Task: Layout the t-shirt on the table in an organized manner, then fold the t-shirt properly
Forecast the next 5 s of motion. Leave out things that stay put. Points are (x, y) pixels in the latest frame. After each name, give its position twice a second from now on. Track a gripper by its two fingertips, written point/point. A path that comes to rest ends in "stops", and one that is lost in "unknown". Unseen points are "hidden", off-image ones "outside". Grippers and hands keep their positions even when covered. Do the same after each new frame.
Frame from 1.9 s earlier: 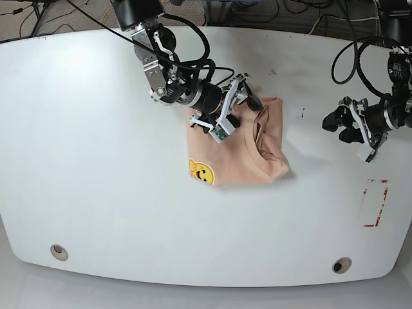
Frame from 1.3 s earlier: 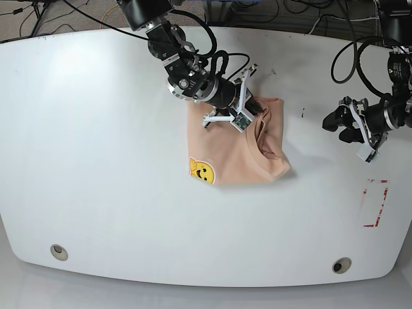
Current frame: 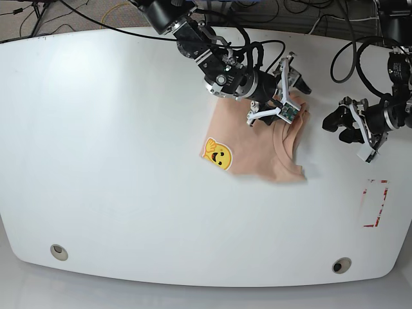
peach t-shirt with yellow emoji: (256, 133) (256, 133) (256, 133) (255, 133) (238, 136) (230, 137) (230, 137) (233, 136) (233, 135) (234, 134) (237, 131)
robot's left gripper: (339, 142)/(325, 132) (337, 144)/(323, 134) (288, 133)/(279, 123) (270, 117)/(264, 109) (266, 117)/(260, 109) (272, 139)/(266, 131) (271, 161)/(265, 154) (294, 187)/(286, 181) (249, 141)/(242, 134) (254, 124)/(247, 117) (266, 127)/(259, 119)
robot's right gripper: (306, 98)/(293, 115) (295, 115)/(272, 139) (227, 165)/(218, 169) (221, 164)/(217, 166) (196, 156)/(193, 157) (183, 136)/(180, 138) (202, 131)/(198, 133) (194, 145)/(190, 147) (197, 155)/(194, 156) (199, 145)/(196, 146) (200, 137)/(197, 138)

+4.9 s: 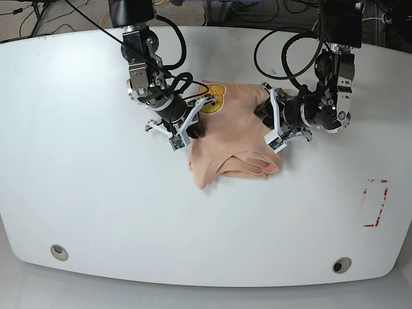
peach t-shirt with yellow emoji: (236, 131) (242, 130) (242, 130) (243, 130) (259, 130) (297, 127) (344, 123) (379, 119) (393, 115) (397, 113) (397, 113)
robot's left gripper: (263, 125)/(257, 117) (274, 146)/(266, 138) (237, 182)/(226, 174) (208, 162)/(196, 154) (224, 144)/(213, 137) (275, 137)/(265, 130) (331, 133)/(321, 127) (364, 129)/(354, 124) (379, 125)/(369, 121) (373, 138)/(362, 131) (344, 169)/(331, 165)
robot's right gripper: (200, 137)/(197, 138) (200, 155)/(196, 156) (170, 163)/(166, 164) (120, 167)/(116, 167) (117, 162)/(113, 162) (116, 163)/(112, 163) (117, 161)/(113, 162) (117, 161)/(113, 161) (119, 154)/(115, 154) (124, 153)/(121, 153) (130, 155)/(126, 156)

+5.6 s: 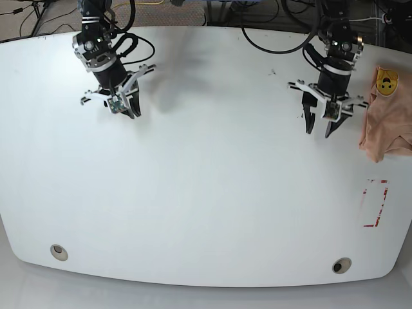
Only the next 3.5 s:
robot's left gripper: (323, 137)/(308, 133) (305, 71)/(291, 66) (290, 22)/(277, 16) outside outside outside outside (283, 6)/(273, 4)
robot's right gripper: (136, 116)/(132, 117) (131, 67)/(128, 68) (147, 20)/(143, 21) outside outside outside outside outside

